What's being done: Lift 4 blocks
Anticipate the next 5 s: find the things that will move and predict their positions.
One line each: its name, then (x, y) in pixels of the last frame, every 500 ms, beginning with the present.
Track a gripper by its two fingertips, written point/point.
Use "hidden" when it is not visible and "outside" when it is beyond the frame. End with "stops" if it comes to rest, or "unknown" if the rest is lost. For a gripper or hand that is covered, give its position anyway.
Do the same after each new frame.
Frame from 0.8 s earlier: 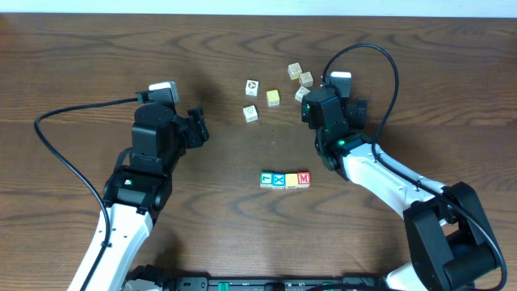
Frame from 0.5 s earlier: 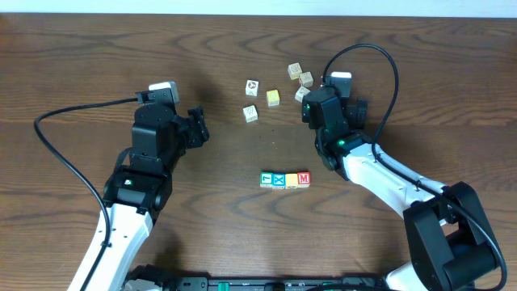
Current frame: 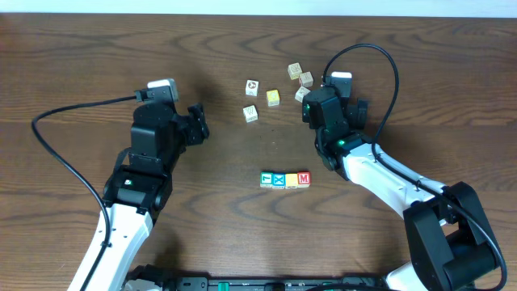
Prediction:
robot's left gripper: (171, 105)/(200, 101) (158, 92)/(189, 89) (109, 136)/(142, 130) (121, 153)/(150, 149) (128, 162)/(156, 156) (135, 168)/(161, 161) stops
robot's right gripper: (318, 97)/(356, 100) (318, 96)/(357, 100) (318, 96)/(357, 100) (318, 96)/(357, 100) (318, 96)/(357, 100) (318, 96)/(357, 100) (318, 96)/(357, 100) (320, 102)/(359, 105) (353, 102)/(401, 109) (406, 124)/(454, 137) (403, 148)/(448, 155)

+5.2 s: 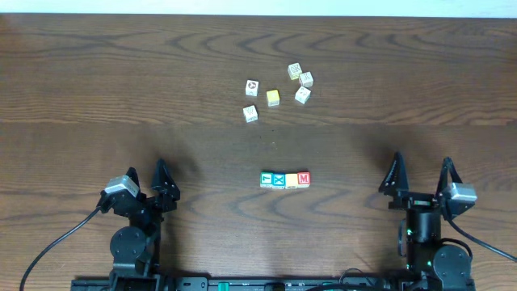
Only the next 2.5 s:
robot's right gripper: (398, 154)/(443, 159) (385, 159)/(427, 165) (381, 163)/(424, 167) stops

